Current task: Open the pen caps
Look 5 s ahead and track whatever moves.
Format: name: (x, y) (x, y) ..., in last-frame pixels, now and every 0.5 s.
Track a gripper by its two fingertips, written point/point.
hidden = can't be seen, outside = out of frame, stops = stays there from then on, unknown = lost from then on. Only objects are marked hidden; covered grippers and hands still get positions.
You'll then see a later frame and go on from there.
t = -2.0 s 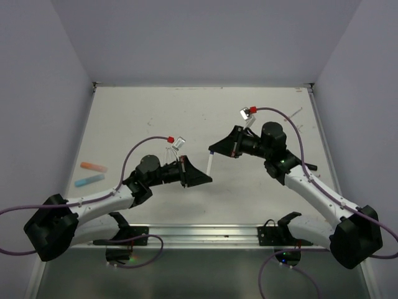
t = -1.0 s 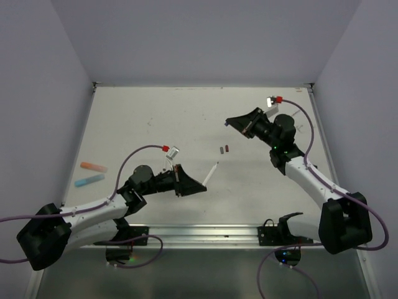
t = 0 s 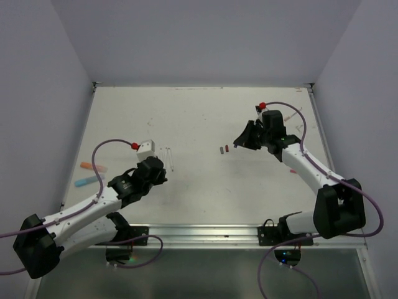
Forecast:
dark blue pen cap: (236, 145) (235, 151) (236, 153) (236, 153) (233, 148) stops
robot's left gripper: (163, 171)/(163, 171) (154, 171)/(155, 171) (160, 170)/(160, 170) (160, 166)/(163, 166) (163, 165)/(167, 164) (161, 168)/(167, 167) (160, 167)/(167, 166) (164, 161)/(171, 160) (168, 161)/(175, 161) stops
robot's right gripper: (236, 142)/(236, 143) (235, 149)/(236, 149) (237, 148)/(237, 148) (236, 152)/(236, 153) (234, 146)/(234, 146) (231, 145)/(236, 147) (230, 137)/(244, 140) (261, 120)/(275, 127) (272, 113)/(283, 119) (288, 115)/(298, 121) (285, 115)/(292, 119)

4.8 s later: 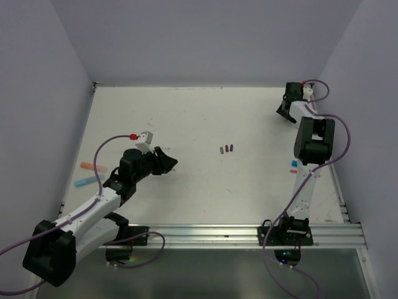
white pen with peach tip: hidden hidden (277, 113) (254, 124) (226, 155) (218, 165) (215, 168) (208, 179) (203, 190) stops
peach pen cap: hidden hidden (275, 123) hidden (229, 172) (224, 179) (222, 181) (205, 183) (195, 181) stops
robot's left gripper: (170, 161)/(176, 160) (169, 159)/(175, 159) (167, 159)/(174, 159) (174, 160)/(180, 160) (193, 160)/(198, 159) (208, 162)/(212, 161) (211, 160)/(216, 158) (215, 159)/(216, 159) (189, 169)/(195, 168) (181, 175)/(188, 173) (178, 176)/(185, 174)
robot's right gripper: (284, 115)/(293, 120) (287, 117)/(289, 119) (283, 125)/(284, 125) (251, 136)/(252, 136) (230, 165)/(230, 165) (223, 176)/(223, 176) (221, 177)/(221, 177) (219, 175)/(219, 175) (217, 181)/(223, 180) (208, 198)/(215, 195) (202, 195)/(209, 192)

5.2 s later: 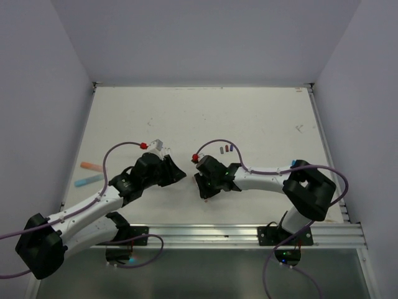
white pen with peach tip: (200, 191) (199, 185) (198, 183) (197, 187) (197, 187) hidden hidden (204, 185) stops
peach pen cap: (194, 180) (195, 173) (197, 170) (200, 174) (200, 174) hidden hidden (208, 171) stops
robot's left gripper: (178, 176)/(185, 174) (179, 180)/(186, 178) (189, 183)/(193, 182) (188, 180)/(193, 179) (193, 185)/(200, 185) (196, 188)/(198, 189) (195, 188)/(195, 188) (203, 188)/(203, 188) (204, 188)/(204, 188) (204, 187)/(204, 187) (199, 187)/(206, 188)
robot's right gripper: (201, 196)/(205, 194) (204, 196)/(205, 196) (199, 186)/(199, 186) (204, 186)/(209, 184) (226, 175)/(238, 174) (233, 176)/(246, 176) (220, 173)/(239, 173) (203, 167)/(214, 167) (201, 166)/(210, 167) (204, 169)/(207, 169) (205, 170)/(206, 170)

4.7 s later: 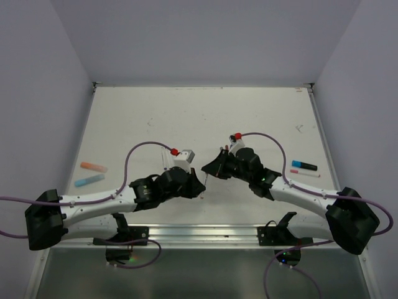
white pen with peach tip: (205, 185) (206, 186) (206, 186) (196, 179) (181, 170) (161, 160) stops
peach pen cap: (207, 171) (209, 172) (209, 172) (217, 156) (225, 147) (235, 152) (240, 153) (239, 151) (237, 148) stops
robot's left gripper: (204, 187)/(204, 187) (202, 187)/(209, 189) (209, 190)/(209, 190) (209, 197)/(210, 197) (174, 173)/(175, 173) (153, 161)/(154, 161) (160, 160)/(160, 160) (161, 159)/(162, 159) (160, 159)/(164, 158) stops
robot's right gripper: (203, 168)/(204, 168) (204, 170)/(205, 171) (205, 170)/(205, 170) (214, 150)/(215, 151) (226, 148)/(227, 149) (235, 149)/(236, 149) (238, 151)/(239, 151) (237, 149)/(239, 150) (236, 146)/(237, 147) (234, 147)/(238, 148) (237, 145)/(244, 147)

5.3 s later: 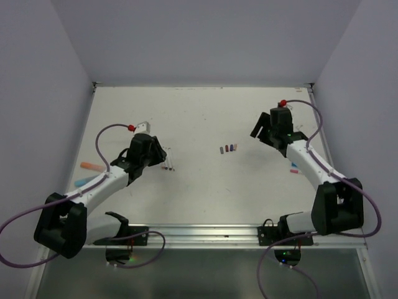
white pen with pink tip: (308, 174) (308, 174) (308, 174) (308, 174) hidden (307, 173) (307, 173) (308, 173) (299, 169) (287, 164) (275, 159)
pink pen cap: (294, 171) (294, 171) (294, 171) (294, 171) (294, 169) (294, 169) (294, 169) (294, 171) (288, 171) (279, 170) (270, 170)
robot's left gripper: (158, 156)/(165, 154) (163, 154)/(169, 152) (165, 157)/(171, 155) (165, 157)/(171, 155) (166, 157)/(172, 155) (166, 157)/(172, 155) (166, 158)/(173, 156) (167, 156)/(173, 155) (167, 155)/(173, 154) (168, 154)/(174, 153) (182, 156)/(187, 156)
robot's right gripper: (253, 133)/(267, 140) (287, 156)/(295, 167) (302, 170)/(308, 181) (302, 171)/(307, 180) (301, 172)/(305, 181) (302, 169)/(307, 178) (302, 169)/(306, 178) (301, 169)/(306, 178) (303, 176)/(303, 177) (303, 183)/(304, 184) (276, 163)/(277, 163)

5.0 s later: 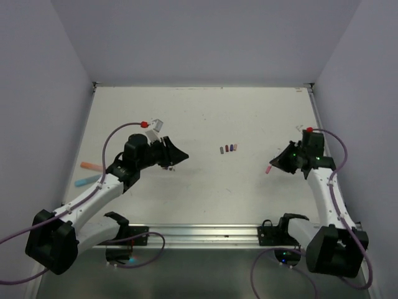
white pen with pink tip: (274, 159) (220, 166) (202, 167) (199, 166) (197, 165) (195, 165) (192, 169) (188, 161) (181, 150) (174, 150) (170, 158)
pink pen cap: (269, 169) (224, 179) (208, 181) (203, 180) (201, 179) (200, 179) (198, 182) (196, 203) (202, 200) (211, 183) hidden
robot's left gripper: (183, 156)/(188, 156) (194, 156)/(198, 156) (199, 160)/(203, 159) (203, 160)/(203, 160) (201, 157)/(201, 157) (198, 158)/(198, 158) (193, 162)/(193, 162) (190, 163)/(190, 162) (186, 144)/(186, 144) (174, 147)/(174, 147) (172, 155)/(172, 155)
robot's right gripper: (272, 163)/(272, 163) (218, 168)/(219, 168) (202, 171)/(203, 171) (199, 171)/(204, 170) (200, 176)/(203, 176) (197, 179)/(198, 179) (196, 182)/(197, 181) (189, 185)/(189, 185) (194, 206)/(194, 206) (207, 163)/(208, 163) (212, 153)/(213, 153)

